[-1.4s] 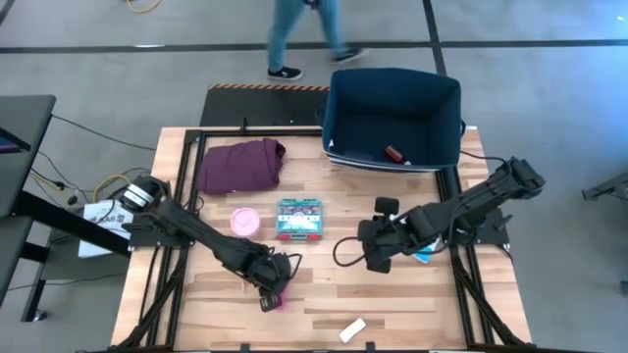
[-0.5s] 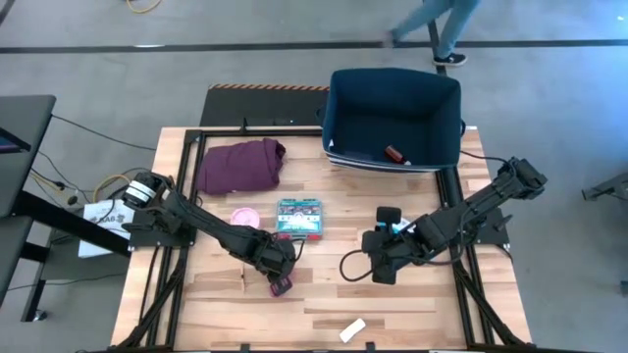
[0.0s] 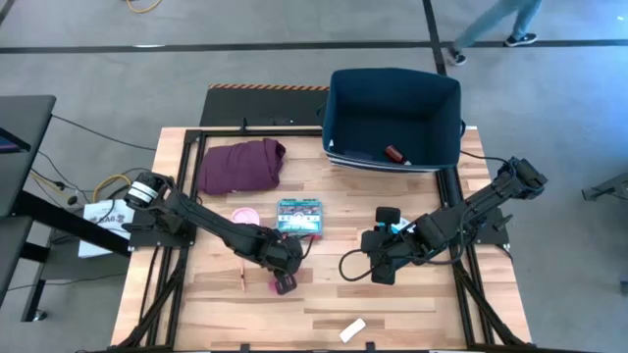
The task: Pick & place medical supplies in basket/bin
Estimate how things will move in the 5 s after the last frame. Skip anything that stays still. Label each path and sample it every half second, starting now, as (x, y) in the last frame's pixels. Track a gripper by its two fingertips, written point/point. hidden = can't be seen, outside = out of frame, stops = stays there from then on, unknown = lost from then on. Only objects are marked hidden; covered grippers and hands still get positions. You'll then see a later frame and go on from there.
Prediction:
pink bandage roll: (280, 280) (279, 280) (278, 280) (277, 280) (272, 281) (272, 281) (272, 281) (281, 281) (301, 274) (314, 257) (320, 251)
robot's left gripper: (291, 268)/(291, 268) (289, 273)/(289, 274) (290, 269)/(293, 277) (277, 267)/(281, 276) (271, 267)/(276, 275) (271, 270)/(276, 279) (271, 269)/(276, 280) (276, 272)/(277, 275) (309, 242)/(309, 243) (303, 257)/(304, 258) (308, 258)/(308, 267)
robot's right gripper: (366, 251)/(366, 242) (366, 251)/(366, 242) (366, 251)/(366, 242) (365, 251)/(366, 242) (364, 252)/(365, 243) (364, 253)/(365, 244) (363, 254)/(364, 244) (363, 254)/(363, 244) (367, 262)/(366, 253) (384, 290)/(383, 280) (384, 299)/(383, 288)

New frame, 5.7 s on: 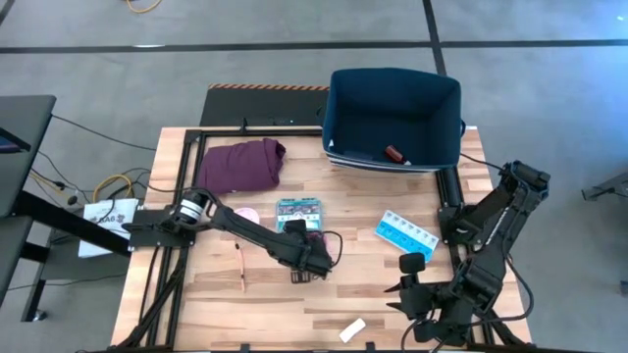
pink bandage roll: (317, 245) (338, 197) (359, 148) (375, 112) (373, 125) (372, 135) (374, 138) (375, 142) stops
small white packet: (352, 330) (352, 330) (352, 330) (352, 330) (352, 330) (352, 330) (353, 329) (353, 328) (353, 324) (354, 307) (354, 289)
robot's left gripper: (301, 244)/(303, 257) (314, 258)/(314, 262) (359, 181)/(360, 185) (374, 121)/(376, 125) (370, 116)/(374, 125) (363, 110)/(369, 122) (351, 112)/(356, 127) (330, 152)/(334, 169) (331, 186)/(333, 205) (318, 182)/(322, 202) (294, 134)/(304, 150)
robot's right gripper: (387, 303)/(385, 292) (386, 304)/(385, 293) (388, 308)/(386, 297) (388, 307)/(386, 297) (387, 306)/(385, 295) (375, 294)/(374, 284) (375, 300)/(373, 285) (371, 335)/(362, 317) (356, 337)/(347, 321) (352, 330)/(347, 321) (351, 294)/(349, 290)

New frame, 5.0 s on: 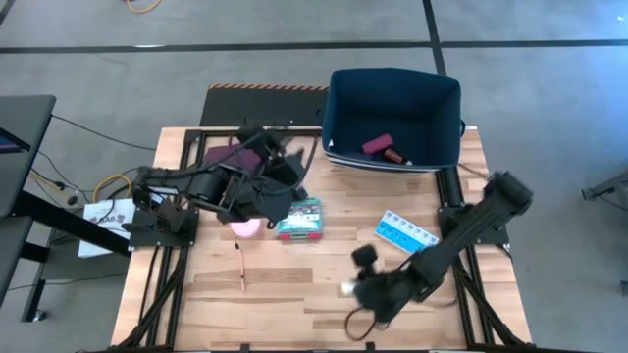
small white packet: (354, 288) (391, 157) hidden hidden (372, 140) (350, 147) stops
robot's left gripper: (291, 130)/(302, 146) (284, 106)/(294, 123) (285, 94)/(294, 109) (281, 95)/(289, 111) (272, 101)/(282, 117) (271, 125)/(280, 140) (279, 174)/(287, 190) (248, 238)/(259, 250) (224, 241)/(236, 247) (223, 239)/(236, 244) (229, 242)/(241, 246)
robot's right gripper: (352, 287)/(350, 283) (388, 158)/(389, 154) (393, 117)/(396, 114) (379, 127)/(383, 123) (376, 111)/(384, 102) (385, 104)/(394, 93) (384, 117)/(392, 107) (379, 126)/(385, 115) (375, 133)/(380, 122) stops

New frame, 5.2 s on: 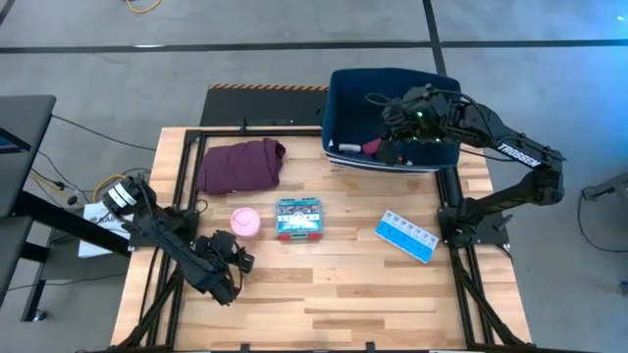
pink bandage roll: (377, 144) (377, 144) (377, 144) (377, 144) (377, 144) (377, 144) (377, 144) (377, 144) (374, 146) (368, 152) (362, 157)
clear jar with pink lid: (245, 223) (245, 223) (245, 225) (274, 223) (308, 193) (351, 122) (361, 119) (366, 130) (367, 137) (358, 142) (350, 148)
thin pink toothbrush: (241, 267) (241, 267) hidden hidden hidden (361, 127) hidden hidden hidden hidden hidden
navy fabric basket: (392, 120) (392, 120) (392, 120) (392, 120) (392, 120) (392, 120) (392, 120) (392, 120) (389, 121) (382, 126) (374, 130)
robot's left gripper: (232, 242)/(243, 246) (235, 240)/(242, 243) (250, 247)/(250, 247) (276, 246)/(276, 247) (307, 186)/(307, 187) (362, 122)/(363, 123) (378, 114)/(379, 115) (374, 110)/(378, 116) (354, 126)/(358, 134) (349, 125)/(352, 133) (347, 118)/(350, 127)
robot's right gripper: (373, 130)/(378, 120) (373, 130)/(378, 120) (373, 130)/(378, 120) (373, 130)/(378, 120) (381, 138)/(386, 128) (402, 153)/(406, 142) (438, 143)/(446, 134) (446, 142)/(454, 134) (439, 144)/(447, 136) (431, 145)/(439, 136) (430, 146)/(437, 136)

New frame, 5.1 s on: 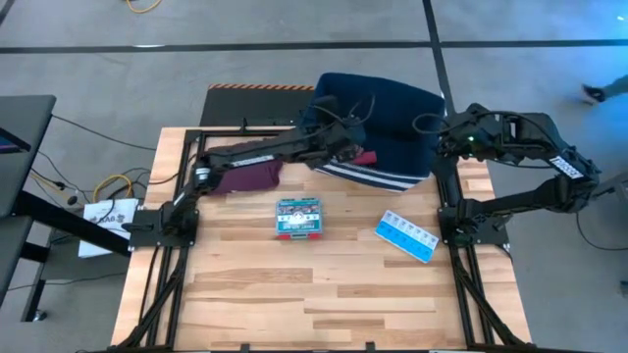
teal case with red latches: (298, 219) (298, 219) (298, 219) (298, 219) (298, 219) (296, 217) (292, 214) (290, 212) (289, 211) (288, 209) (286, 205)
robot's left gripper: (344, 113)/(347, 123) (318, 126)/(323, 138) (280, 185)/(283, 197) (291, 244)/(290, 253) (302, 243)/(302, 249) (304, 239)/(304, 244) (303, 231)/(303, 237) (300, 229)/(301, 234) (298, 228)/(298, 233) (293, 224)/(295, 229) (281, 220)/(282, 225)
robot's right gripper: (430, 146)/(437, 137) (426, 158)/(432, 149) (391, 194)/(393, 183) (380, 212)/(381, 201) (378, 221)/(378, 210) stops

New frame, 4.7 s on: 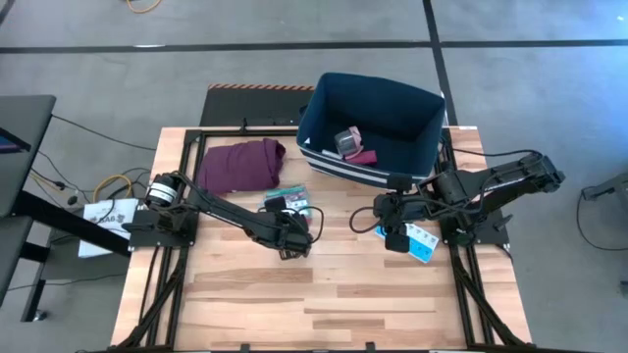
robot's left gripper: (288, 222)/(289, 227) (280, 219)/(280, 225) (283, 219)/(283, 225) (285, 225)/(285, 231) (290, 224)/(291, 230) (288, 218)/(289, 224) (289, 216)/(289, 222) (288, 216)/(289, 221) (283, 214)/(284, 219) (285, 215)/(285, 216) (304, 219)/(304, 219)

